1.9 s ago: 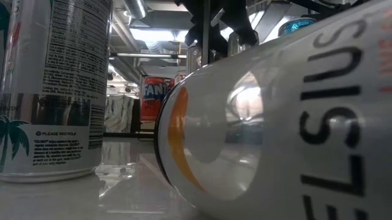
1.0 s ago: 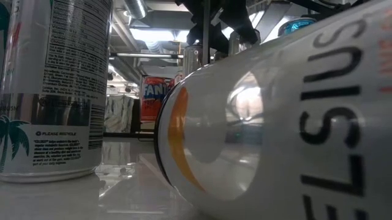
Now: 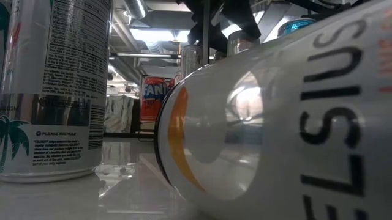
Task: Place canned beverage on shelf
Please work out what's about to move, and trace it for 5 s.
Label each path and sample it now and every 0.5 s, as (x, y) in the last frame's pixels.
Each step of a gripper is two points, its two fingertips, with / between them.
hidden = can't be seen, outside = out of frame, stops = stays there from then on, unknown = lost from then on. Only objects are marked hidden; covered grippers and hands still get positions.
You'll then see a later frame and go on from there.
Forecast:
robot's left gripper: (236, 56)/(258, 39) (240, 52)/(264, 31) (243, 35)/(267, 8) (217, 11)/outside (207, 7)/outside (191, 43)/(212, 30) (191, 54)/(213, 44) (187, 59)/(208, 49) (188, 65)/(209, 56) (193, 62)/(207, 57) (198, 61)/(211, 54)
robot's right gripper: (300, 18)/(274, 46) (300, 18)/(274, 46) (300, 19)/(274, 46) (293, 24)/(271, 51) stops

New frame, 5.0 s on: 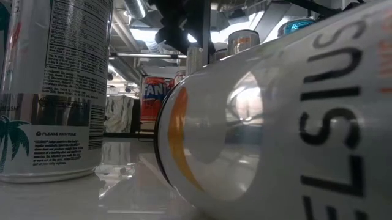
robot's left gripper: (198, 61)/(211, 54) (202, 60)/(213, 53) (201, 61)/(214, 53) (200, 62)/(212, 55) (199, 62)/(212, 55) (198, 62)/(212, 54) (194, 63)/(208, 57) (195, 61)/(209, 56) (212, 26)/(227, 9) outside (169, 12)/outside

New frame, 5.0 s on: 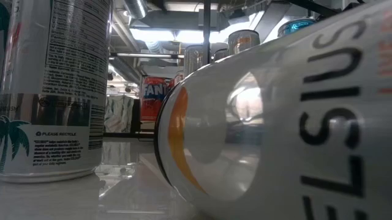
blue and silver Red Bull can: hidden hidden hidden hidden hidden hidden hidden (155, 24) (202, 10) (227, 7) (221, 18)
robot's left gripper: (169, 12)/outside (100, 34)/(123, 26) (82, 53)/(104, 53) (72, 71)/(92, 76) (75, 85)/(93, 90) (77, 86)/(90, 89) (96, 70)/(107, 67) (143, 14)/outside (184, 4)/outside (204, 3)/outside (201, 16)/outside
robot's right gripper: (293, 27)/(271, 54) (293, 27)/(271, 54) (293, 27)/(271, 54) (293, 27)/(271, 54) (293, 27)/(271, 54) (293, 27)/(271, 54) (293, 27)/(271, 54) (293, 27)/(271, 54) (293, 27)/(271, 54) (292, 27)/(271, 54) (287, 34)/(270, 60)

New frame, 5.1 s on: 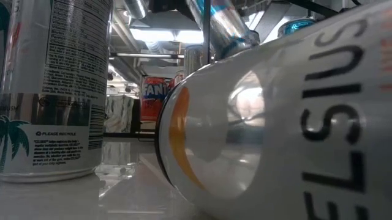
blue and silver Red Bull can: (219, 20) (196, 49) (185, 63) (183, 68) stops
robot's left gripper: (202, 20)/outside (179, 48)/(192, 34) (175, 59)/(186, 49) (178, 59)/(192, 49) (181, 60)/(197, 49) (187, 53)/(203, 38) (188, 35)/(204, 16) (157, 18)/(168, 3) (133, 31)/(139, 18) (124, 66)/(129, 53) (126, 80)/(131, 67)
robot's right gripper: (287, 35)/(270, 61) (287, 36)/(270, 62) (287, 36)/(270, 62) (287, 36)/(270, 62) (287, 36)/(270, 62) (287, 36)/(270, 63) (286, 38)/(270, 64) (288, 16)/(268, 48) outside/(247, 11) outside outside/(176, 26)

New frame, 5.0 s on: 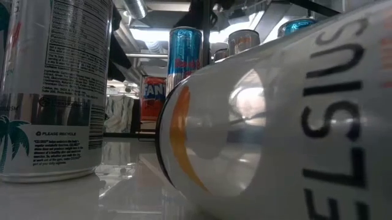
blue and silver Red Bull can: (184, 69) (185, 69) (185, 68) (185, 66) (191, 64) (208, 49) (229, 32) (242, 37) (243, 37) (244, 37) (243, 41)
robot's right gripper: outside/(176, 26) (186, 11)/(178, 39) (188, 25)/(177, 46) (186, 28)/(178, 45) (189, 33)/(183, 45) (203, 10)/(196, 28) outside/(218, 13) outside/(226, 19) outside/(229, 8) outside/(228, 16) outside/(227, 17)

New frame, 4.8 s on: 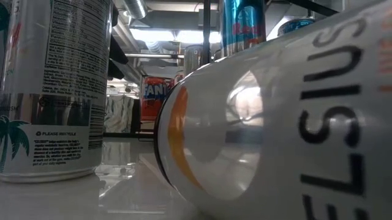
blue and silver Red Bull can: (244, 37) (242, 47) (240, 52) (242, 51) (243, 51) stops
robot's right gripper: outside/(228, 16) (238, 4)/(226, 23) (242, 8)/(229, 28) (243, 8)/(229, 28) (246, 5)/(231, 27) (251, 0)/(229, 30) outside/(228, 17) outside (252, 29)/(243, 30) (248, 44)/(241, 44) (247, 46)/(241, 46)

